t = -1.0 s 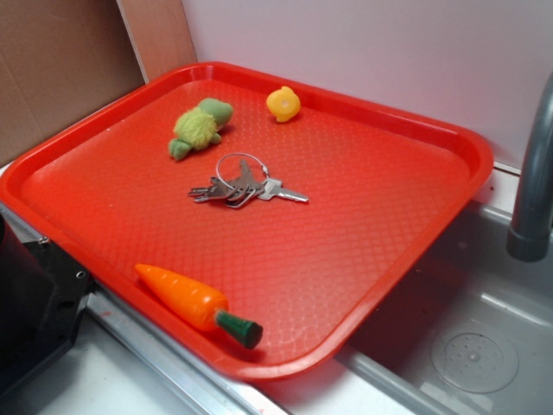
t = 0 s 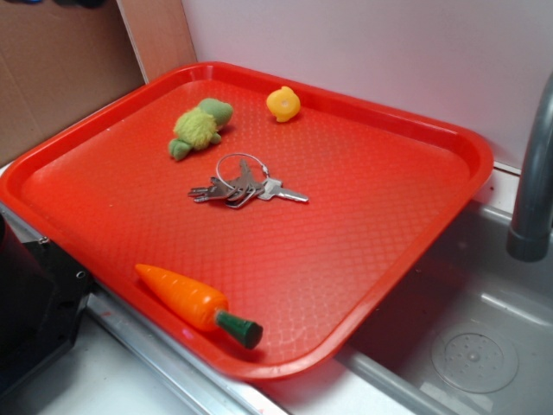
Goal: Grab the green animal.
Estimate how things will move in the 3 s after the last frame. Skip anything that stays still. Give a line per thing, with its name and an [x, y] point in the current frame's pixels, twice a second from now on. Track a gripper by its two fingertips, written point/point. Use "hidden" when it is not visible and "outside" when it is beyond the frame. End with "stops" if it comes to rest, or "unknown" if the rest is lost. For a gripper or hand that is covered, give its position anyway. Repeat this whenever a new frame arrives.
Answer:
green plush turtle: [200, 127] [200, 127] [200, 127] [203, 126] [207, 123] [205, 113] [198, 75]
robot's right gripper: [43, 2]/[93, 4] [126, 46]/[180, 47] [163, 89]/[218, 91] [173, 126]/[227, 134] [194, 134]/[232, 140] [193, 125]/[224, 133] [190, 87]/[219, 97]

